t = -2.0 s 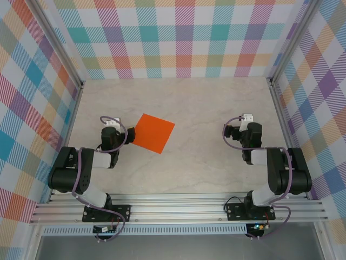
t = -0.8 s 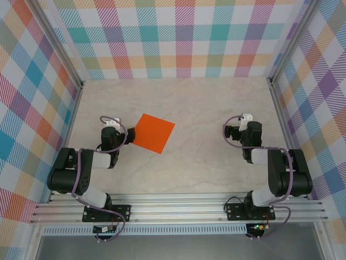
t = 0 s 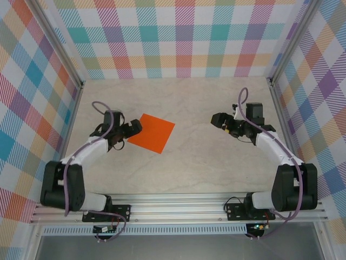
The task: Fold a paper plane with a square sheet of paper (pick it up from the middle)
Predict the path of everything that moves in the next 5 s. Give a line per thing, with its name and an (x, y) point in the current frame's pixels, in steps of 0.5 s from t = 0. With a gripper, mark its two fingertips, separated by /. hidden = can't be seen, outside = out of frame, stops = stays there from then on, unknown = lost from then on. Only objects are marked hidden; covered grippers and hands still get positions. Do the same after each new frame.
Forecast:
orange square sheet of paper: (152, 133) (153, 133) (164, 140) (165, 143) (165, 143) (168, 143) (180, 149) (183, 150) stops
robot's left gripper: (122, 133)/(138, 126) (141, 136)/(157, 132) (156, 150)/(173, 143) (149, 146)/(166, 137) (124, 155)/(141, 144) (123, 156)/(140, 146) (124, 156)/(141, 147) (126, 153)/(143, 145) (128, 153)/(145, 145) (133, 154)/(150, 146) (133, 154)/(150, 147)
robot's right gripper: (210, 121)/(221, 127) (201, 127)/(213, 133) (204, 134)/(217, 141) (199, 137)/(210, 144) (169, 139)/(180, 143) (166, 143)/(178, 145) (183, 153)/(196, 155) (179, 142)/(197, 140) (176, 147)/(194, 144) (175, 150)/(192, 146) (175, 151)/(193, 146)

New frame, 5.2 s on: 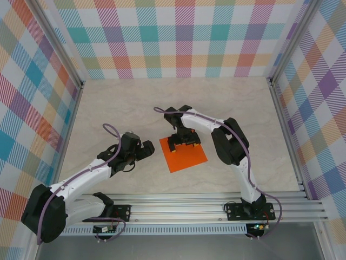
orange square sheet of paper: (183, 150) (183, 150) (183, 150) (183, 150) (183, 150) (183, 150) (183, 150) (183, 151) (182, 149) (179, 143) (184, 148)
robot's left gripper: (133, 154)/(150, 147) (133, 154)/(150, 147) (132, 155)/(149, 148) (132, 156)/(149, 149) (132, 156)/(149, 148) (132, 156)/(149, 149) (132, 156)/(149, 149) (132, 156)/(149, 148) (131, 156)/(148, 148) (132, 154)/(149, 147) (143, 151)/(160, 144)
robot's right gripper: (176, 150)/(193, 146) (172, 152)/(190, 147) (173, 153)/(190, 148) (176, 152)/(189, 149) (173, 150)/(190, 145) (173, 152)/(190, 147) (174, 152)/(189, 147) (178, 151)/(187, 148) (179, 144)/(185, 143) (174, 134)/(180, 136) (184, 145)/(192, 148)

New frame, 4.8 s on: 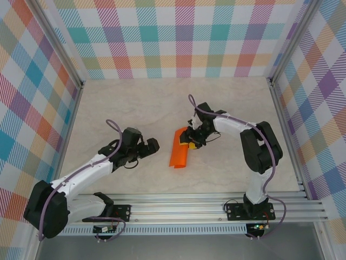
orange square sheet of paper: (181, 147) (188, 149) (192, 150) stops
robot's left gripper: (139, 153)/(155, 146) (150, 148)/(167, 142) (155, 148)/(172, 143) stops
robot's right gripper: (180, 144)/(186, 147) (190, 145)/(202, 149) (197, 148)/(210, 151) (196, 147)/(208, 150) (195, 148)/(207, 150) (195, 148)/(208, 150) (193, 147)/(206, 148) stops

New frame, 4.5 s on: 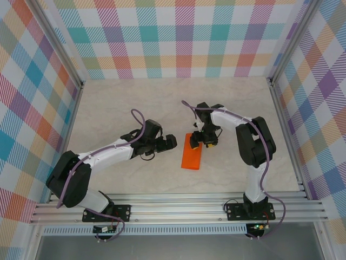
robot's left gripper: (157, 148)/(174, 144) (157, 148)/(174, 144) (157, 149)/(174, 144) (158, 149)/(174, 144) (158, 149)/(174, 144) (158, 149)/(175, 144) (160, 149)/(174, 144) (170, 148)/(174, 146) (173, 148)/(176, 147) (174, 148)/(177, 147) (182, 148)/(182, 148)

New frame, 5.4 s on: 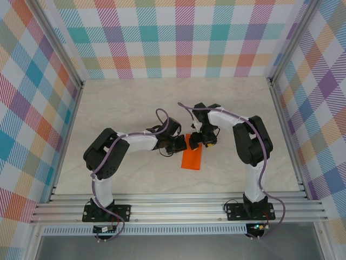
robot's right gripper: (194, 150)/(206, 147) (194, 150)/(206, 147) (195, 142)/(207, 142) (192, 145)/(195, 147) (195, 150)/(199, 152) (195, 151)/(199, 153) (195, 155)/(199, 158) (195, 154)/(199, 157) (196, 161)/(199, 163) (195, 161)/(199, 163) (195, 166)/(199, 167)

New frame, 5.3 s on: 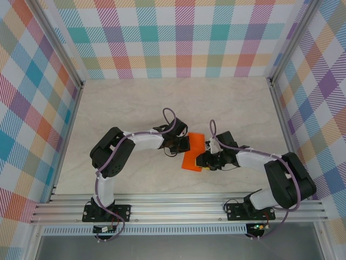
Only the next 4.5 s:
robot's right gripper: (195, 165)/(199, 166) (195, 169)/(199, 170) (195, 171)/(199, 173) (197, 146)/(201, 148) (198, 149)/(202, 151) (197, 142)/(201, 144) (200, 143)/(204, 146) (200, 136)/(204, 138) stops

